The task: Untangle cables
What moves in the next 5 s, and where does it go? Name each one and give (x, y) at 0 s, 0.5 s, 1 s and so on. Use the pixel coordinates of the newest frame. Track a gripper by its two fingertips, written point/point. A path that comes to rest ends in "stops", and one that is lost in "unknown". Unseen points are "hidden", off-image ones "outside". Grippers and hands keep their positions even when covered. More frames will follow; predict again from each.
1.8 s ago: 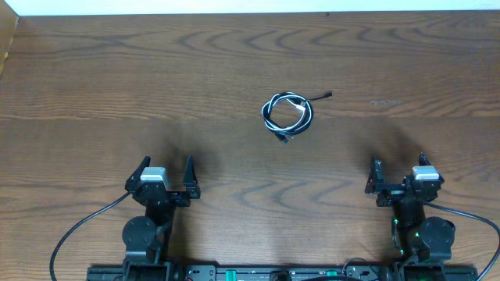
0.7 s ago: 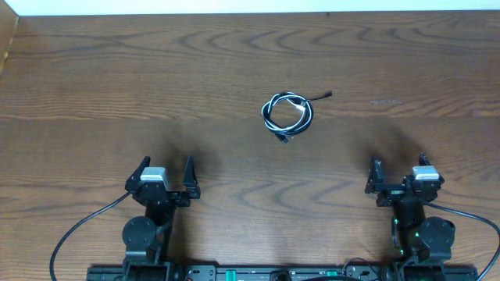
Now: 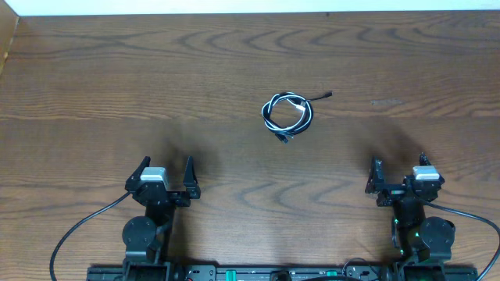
black cable: (289, 115) (289, 115) (289, 115) (289, 115) (289, 115) (289, 115) (289, 115) (289, 115) (291, 115) (293, 114) (294, 102)
white cable: (287, 113) (287, 113) (287, 113) (287, 113) (287, 113) (287, 113) (287, 113) (287, 113) (288, 113) (291, 113) (292, 102)
robot's left gripper: (151, 158)/(191, 159) (151, 158)/(191, 159) (159, 150)/(199, 155) (174, 122)/(212, 128) (214, 100)/(249, 107) (260, 108)/(285, 111) (256, 100)/(269, 96) (264, 118)/(275, 114) (266, 118)/(274, 115) (271, 118)/(272, 117) (272, 91)/(273, 90)
robot's right gripper: (375, 157)/(418, 156) (367, 159)/(410, 154) (364, 153)/(407, 147) (360, 131)/(401, 123) (355, 116)/(394, 108) (345, 120)/(373, 111) (346, 122)/(374, 114) (347, 123)/(375, 117) (346, 124)/(373, 119) (346, 124)/(373, 119) (326, 109)/(347, 114)

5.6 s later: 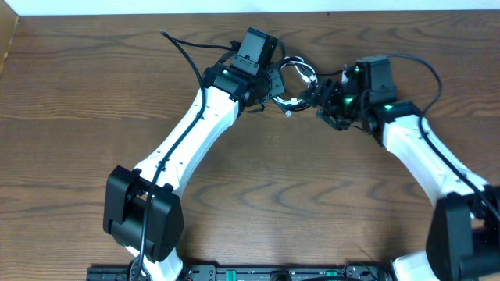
black cable: (295, 85) (298, 88) (301, 91) (302, 97) (302, 107) (301, 108) (300, 106) (303, 106) (307, 105) stops
white cable: (292, 84) (295, 86) (298, 88) (298, 93) (296, 103) (296, 106) (297, 106) (300, 106) (303, 105) stops
robot's left gripper: (272, 85)/(273, 84) (273, 85)/(275, 85) (272, 87)/(274, 87) (297, 80)/(298, 79) (279, 77)/(280, 76) (242, 108)/(254, 105) (266, 114)/(278, 112) (285, 111)/(298, 108) (283, 113)/(295, 109) (282, 119)/(295, 116) (284, 109)/(296, 105)
robot's right gripper: (300, 94)/(315, 110) (303, 103)/(303, 103) (310, 93)/(310, 93) (313, 109)/(313, 109) (316, 115)/(316, 115) (317, 118)/(317, 118) (317, 110)/(317, 110) (322, 104)/(322, 104) (329, 107)/(329, 107) stops

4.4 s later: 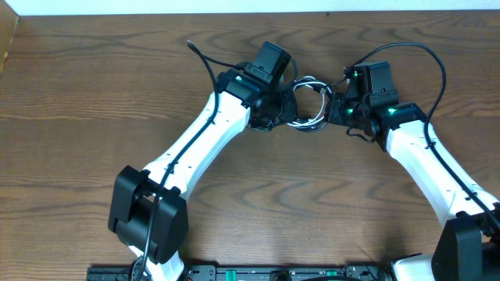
black cable: (309, 105) (308, 105) (310, 107) (314, 110) (317, 111) (317, 112) (302, 113) (303, 116) (308, 118) stops
white cable: (306, 105) (305, 105) (307, 108) (312, 113) (316, 115) (316, 115) (302, 117) (300, 120) (303, 122) stops
robot's left gripper: (283, 119)/(296, 116) (283, 111)/(295, 107) (289, 116)/(297, 112) (294, 124)/(299, 122) (303, 130)/(304, 130) (288, 127)/(289, 127) (294, 115)/(304, 116) (272, 110)/(285, 114) (266, 112)/(282, 113) (278, 115)/(294, 116) (288, 124)/(289, 124)
robot's right gripper: (328, 107)/(328, 107) (328, 108)/(328, 108) (329, 108)/(329, 108) (329, 108)/(329, 108) (329, 109)/(329, 109) (329, 109)/(329, 109) (317, 109)/(317, 109) (327, 112)/(327, 112) (324, 114)/(324, 114) stops

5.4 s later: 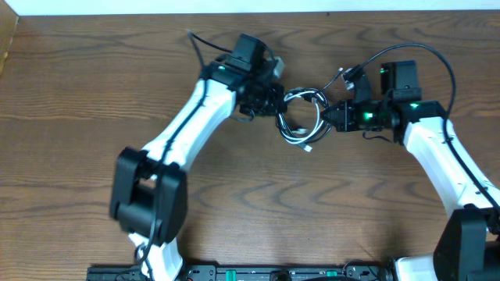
black cable: (306, 115) (306, 111) (305, 107) (307, 111) (307, 120) (302, 127) (297, 129) (292, 130) (307, 127) (315, 127) (313, 128)
white cable: (302, 119) (300, 111) (298, 102) (299, 106) (297, 117) (292, 127) (288, 130) (284, 131) (303, 127) (314, 122) (310, 118)
robot's left gripper: (284, 106)/(285, 106) (276, 85)/(277, 84) (291, 74)/(292, 74) (272, 55)/(272, 55) (257, 93)/(280, 87) (261, 109)/(286, 104) (262, 120)/(279, 117) (263, 120)/(278, 118) (250, 118)/(251, 118) (243, 90)/(251, 89) (267, 102)/(283, 104)
robot's right gripper: (322, 116)/(322, 116) (299, 124)/(299, 124) (312, 126)/(312, 126) (329, 130)/(330, 131) (333, 131)/(333, 131) (321, 129)/(321, 129) (317, 130)/(317, 130) (305, 127)/(305, 127) (330, 119)/(330, 119) (342, 119)/(342, 119) (334, 119)/(334, 119)

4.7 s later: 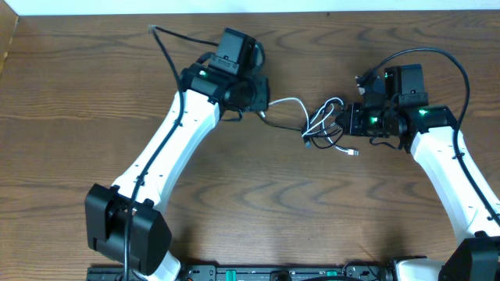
black cable: (316, 128) (311, 128) (305, 130) (305, 128) (307, 130) (307, 130) (307, 130) (313, 130) (318, 132) (320, 138) (322, 144)
white cable: (313, 119) (309, 117) (306, 121) (306, 120) (305, 123) (305, 123) (305, 123) (304, 116) (304, 114) (309, 127) (314, 140)
robot's left gripper: (258, 98)/(270, 98) (279, 112)/(295, 118) (293, 128)/(307, 136) (296, 136)/(297, 137) (275, 109)/(276, 109) (306, 120)/(313, 124) (309, 127)/(317, 130) (289, 111)/(290, 112) (267, 77)/(269, 77) (257, 79)/(259, 79) (288, 118)/(290, 118)
robot's right gripper: (338, 120)/(338, 120) (330, 118)/(330, 118) (320, 122)/(320, 122) (319, 122)/(319, 122) (323, 121)/(323, 121) (324, 121)/(324, 121) (324, 121)/(324, 121) (342, 125)/(342, 125) (350, 146)/(351, 147) (343, 150)/(351, 152) (332, 128)/(350, 132)

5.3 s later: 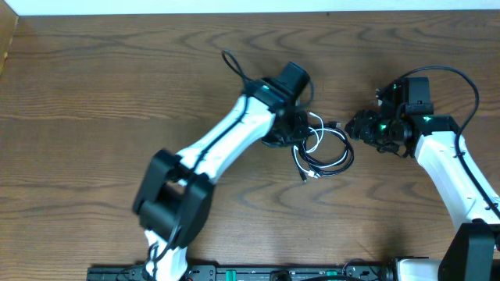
black cable: (323, 148) (323, 148) (324, 148) (326, 148) (320, 144) (326, 145) (331, 146) (336, 147) (338, 147) stops
white cable: (317, 148) (317, 148) (319, 147) (323, 147) (319, 143) (326, 143) (333, 143) (340, 143) stops
robot's left gripper: (297, 143)/(298, 143) (303, 153)/(311, 151) (297, 158)/(308, 156) (307, 150)/(308, 150) (307, 137)/(308, 137) (312, 122)/(314, 122) (318, 122)/(319, 121) (289, 97)/(290, 97) (271, 102)/(273, 101) (301, 128)/(308, 127) (314, 141)/(324, 139)
robot's right gripper: (347, 127)/(365, 135) (349, 131)/(369, 139) (349, 131)/(369, 139) (349, 131)/(369, 139) (333, 126)/(351, 131) (322, 123)/(337, 126) (321, 119)/(337, 124) (365, 139)/(370, 141) (368, 135)/(374, 138) (363, 133)/(377, 139) (362, 133)/(378, 140)

